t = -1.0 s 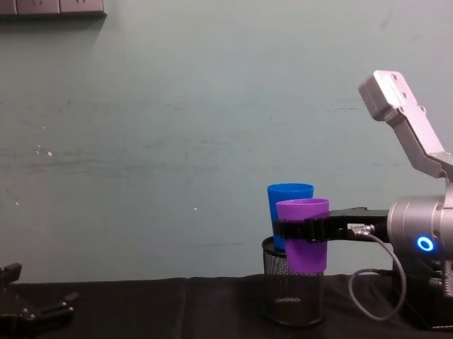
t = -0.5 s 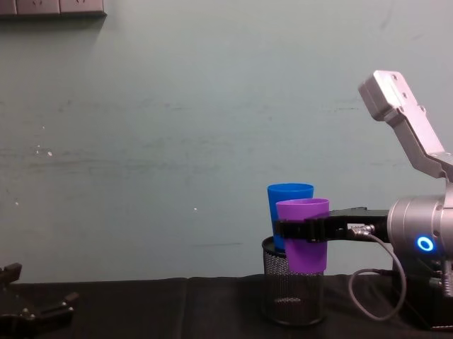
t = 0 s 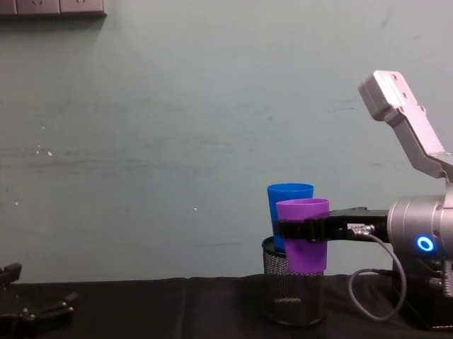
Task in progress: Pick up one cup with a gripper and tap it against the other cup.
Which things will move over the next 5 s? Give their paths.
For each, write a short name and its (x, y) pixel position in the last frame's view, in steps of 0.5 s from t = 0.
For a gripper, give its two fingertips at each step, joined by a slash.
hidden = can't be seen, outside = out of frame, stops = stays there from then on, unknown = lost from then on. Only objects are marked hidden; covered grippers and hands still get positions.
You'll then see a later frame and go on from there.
purple plastic cup: (304, 235) (304, 235) (304, 235) (304, 235) (304, 235) (304, 235) (304, 235) (304, 235) (320, 259) (328, 293) (328, 326)
right gripper: (275, 228)/(299, 220) (275, 228)/(299, 220) (275, 228)/(299, 220) (275, 228)/(299, 220) (275, 228)/(299, 220) (275, 228)/(299, 220) (275, 228)/(299, 220) (275, 228)/(299, 220) (289, 252)/(317, 241) (296, 289)/(330, 274) (295, 326)/(335, 306)

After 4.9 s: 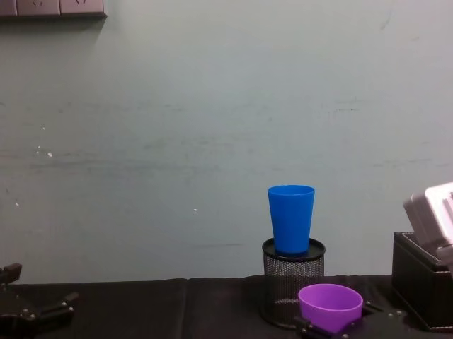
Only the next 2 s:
purple plastic cup: (331, 326) (320, 327) (319, 336) stops
right gripper: (298, 326)/(337, 306) (288, 321)/(331, 302) (290, 300)/(346, 281) (382, 255)/(447, 245) (364, 285)/(427, 271)

